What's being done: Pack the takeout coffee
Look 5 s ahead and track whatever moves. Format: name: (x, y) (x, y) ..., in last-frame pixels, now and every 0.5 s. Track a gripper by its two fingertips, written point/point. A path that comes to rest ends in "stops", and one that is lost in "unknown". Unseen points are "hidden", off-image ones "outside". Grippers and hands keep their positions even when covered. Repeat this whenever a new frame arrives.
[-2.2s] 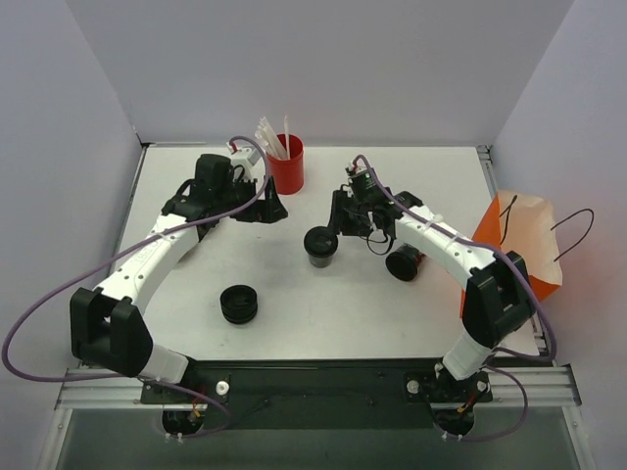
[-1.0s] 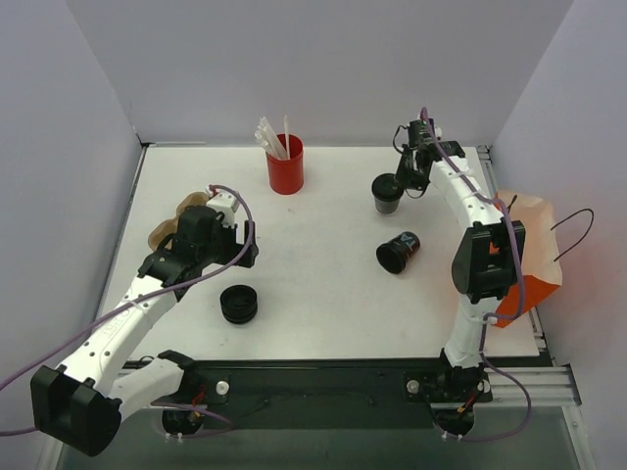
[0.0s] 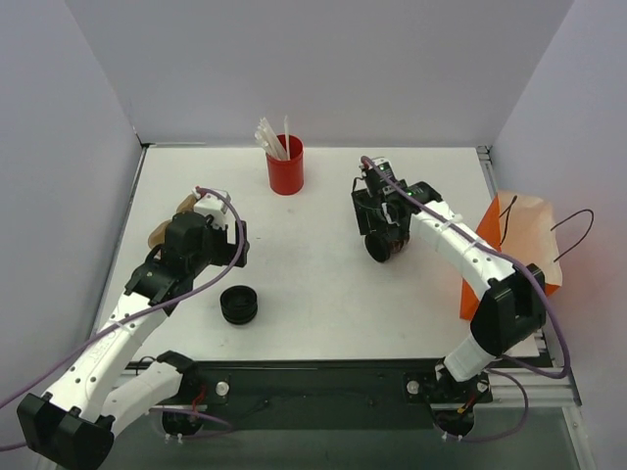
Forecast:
open black coffee cup: (387, 242) (379, 237) stops
orange paper bag: (510, 258) (510, 258) (510, 258) (510, 258) (510, 258) (510, 258) (510, 258) (510, 258) (510, 258) (509, 255) (505, 243)
robot's right gripper: (369, 227)/(389, 222) (370, 241)/(387, 232) (384, 235)/(386, 235) (392, 260)/(394, 260) (386, 252)/(391, 252) (390, 231)/(400, 233) (442, 191)/(465, 196) (486, 210)/(521, 219) (497, 188)/(537, 199) (489, 226)/(516, 234) (505, 233)/(505, 233)

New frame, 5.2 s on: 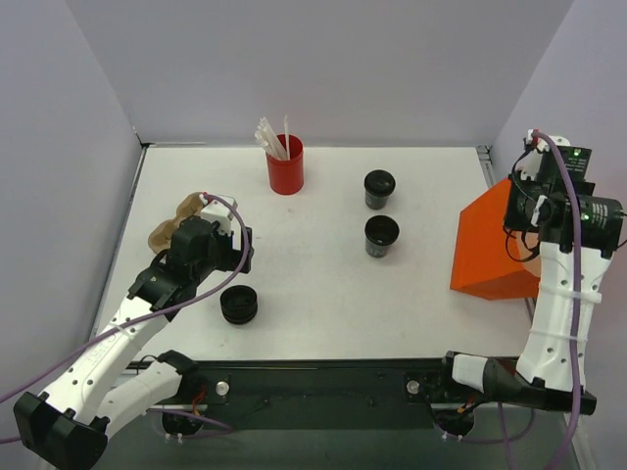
orange paper bag: (504, 239) (414, 201) (320, 204) (301, 245) stops
robot's left gripper: (218, 242)/(253, 250) (189, 238)/(228, 240) (142, 242)/(185, 236) (156, 258)/(197, 253) (164, 259)/(205, 254) (164, 240)/(200, 229) (175, 221)/(204, 217) (164, 214)/(189, 218) (175, 217)/(193, 222) stops
robot's right gripper: (511, 220)/(511, 220) (423, 205)/(423, 205) (310, 217)/(310, 217) (304, 251)/(304, 251) (312, 246)/(312, 244) (308, 254)/(317, 221) (356, 272)/(375, 247) (374, 263)/(396, 241) (357, 247)/(381, 225) (350, 243)/(374, 219) (358, 242)/(382, 218)

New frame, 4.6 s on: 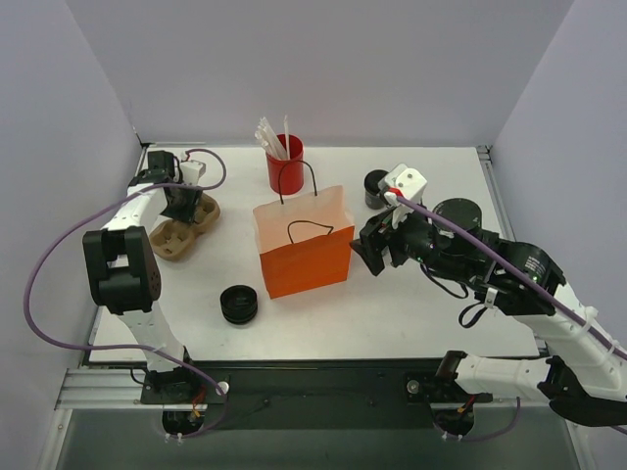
orange paper bag: (304, 242) (304, 242) (304, 242) (304, 242) (304, 242) (304, 242) (304, 242) (304, 242) (303, 242) (299, 244) (285, 245)
brown cardboard cup carrier: (183, 224) (183, 224) (182, 221) (180, 208) (200, 159) (255, 151) (297, 175) (299, 189) (300, 201) (295, 214) (285, 223)
robot's left gripper: (180, 217)/(193, 222) (177, 218)/(193, 223) (179, 220)/(191, 224) (176, 208)/(187, 211) (192, 157)/(206, 161) (243, 141)/(256, 151) (289, 167)/(300, 178) (294, 182)/(304, 192) (300, 196)/(310, 207) (298, 208)/(308, 218) (285, 220)/(295, 230)
robot's right gripper: (352, 243)/(376, 219) (359, 242)/(383, 218) (364, 245)/(388, 221) (369, 245)/(393, 221) (371, 247)/(397, 229) (369, 239)/(395, 228) (371, 241)/(397, 232) (343, 252)/(363, 230) (324, 237)/(335, 218) (324, 234)/(325, 233) (325, 233)/(325, 232)

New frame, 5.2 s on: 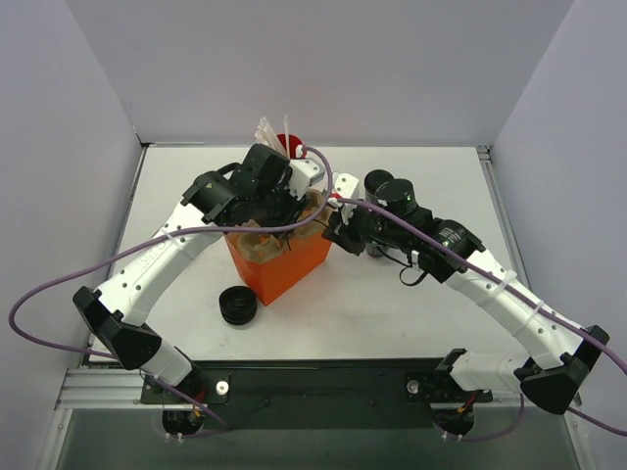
orange paper bag: (280, 246) (280, 246) (280, 246) (280, 246) (281, 246) (279, 247) (284, 247) (288, 245) (292, 243) (303, 241) (303, 240)
brown cardboard cup carrier: (281, 226) (281, 227) (281, 227) (281, 227) (282, 227) (280, 230) (285, 233) (291, 238) hidden hidden hidden
robot's left gripper: (282, 221)/(292, 230) (281, 220)/(292, 230) (280, 220)/(291, 229) (279, 223)/(289, 232) (277, 225)/(288, 234) (274, 228)/(284, 237) (279, 234)/(289, 243) (281, 231)/(299, 244) (283, 204)/(309, 219) (270, 183)/(303, 187) (222, 196)/(252, 183)
robot's right gripper: (323, 234)/(324, 233) (318, 228)/(324, 221) (340, 188)/(350, 182) (334, 200)/(342, 195) (331, 208)/(334, 206) (324, 212)/(324, 212) (342, 217)/(342, 217) (343, 219)/(343, 219) (344, 217)/(344, 217) (352, 218)/(353, 218) (351, 223)/(384, 220)

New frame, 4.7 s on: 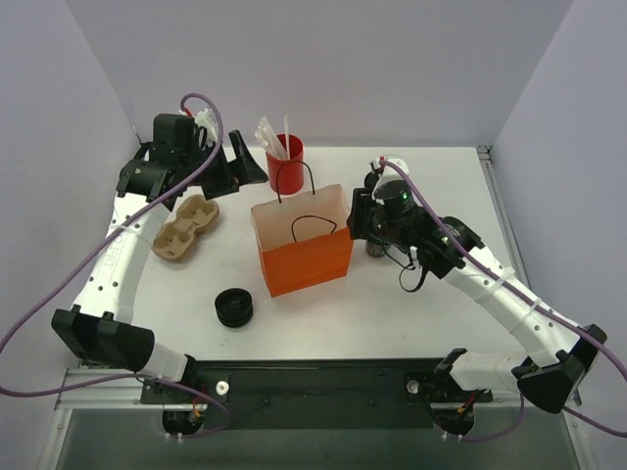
orange paper bag: (303, 240) (304, 240) (305, 240) (306, 241) (307, 243) (308, 246) (307, 255) (299, 266) (298, 266) (299, 264) (300, 262)
robot's left gripper: (239, 189)/(267, 178) (208, 228)/(229, 207) (250, 236)/(271, 228) (250, 230)/(254, 230) (264, 224)/(264, 224) (261, 233)/(261, 233) (261, 238)/(261, 238) (254, 241)/(254, 241) stops
robot's right gripper: (351, 222)/(367, 220) (355, 227)/(393, 221) (370, 224)/(404, 218) (378, 224)/(406, 219) (381, 176)/(417, 175) (373, 175)/(404, 170) (368, 179)/(397, 170) (369, 182)/(397, 172) (369, 187)/(396, 176) stops

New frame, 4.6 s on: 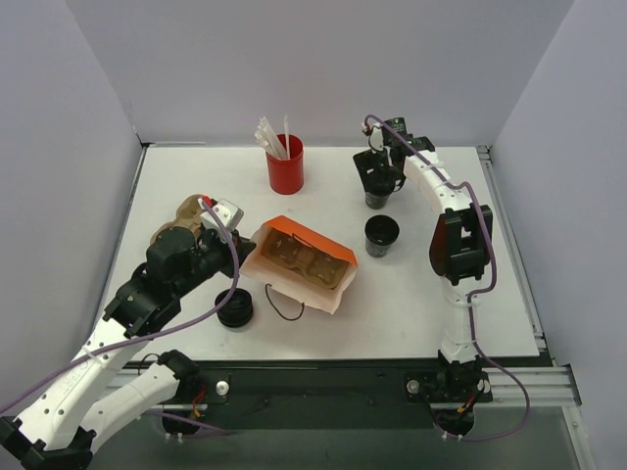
black coffee cup with lid: (378, 189) (378, 189) (378, 188) (381, 181) (345, 153) (313, 194) (305, 235) (303, 255) (299, 249) hidden hidden
orange paper bag: (299, 263) (301, 261) (303, 258) (304, 256) (309, 251) (311, 251) (311, 256) (309, 256) (310, 252) (306, 255) (303, 264)
robot's left gripper: (255, 243)/(255, 243) (256, 243)/(256, 243) (256, 243)/(256, 243) (257, 241)/(257, 241) (262, 242)/(262, 242) (265, 239)/(265, 239) (268, 234)/(268, 234) (267, 241)/(267, 241) (266, 240)/(266, 240) (262, 243)/(268, 245) (257, 252)/(265, 255)
robot's right gripper: (366, 188)/(392, 178) (365, 184)/(391, 174) (368, 182)/(388, 174) (370, 177)/(391, 170) (355, 146)/(379, 130) (320, 206)/(336, 177) (308, 254)/(318, 222) (301, 269)/(309, 235) (298, 264)/(305, 229) (304, 280)/(308, 250) (303, 283)/(307, 253)

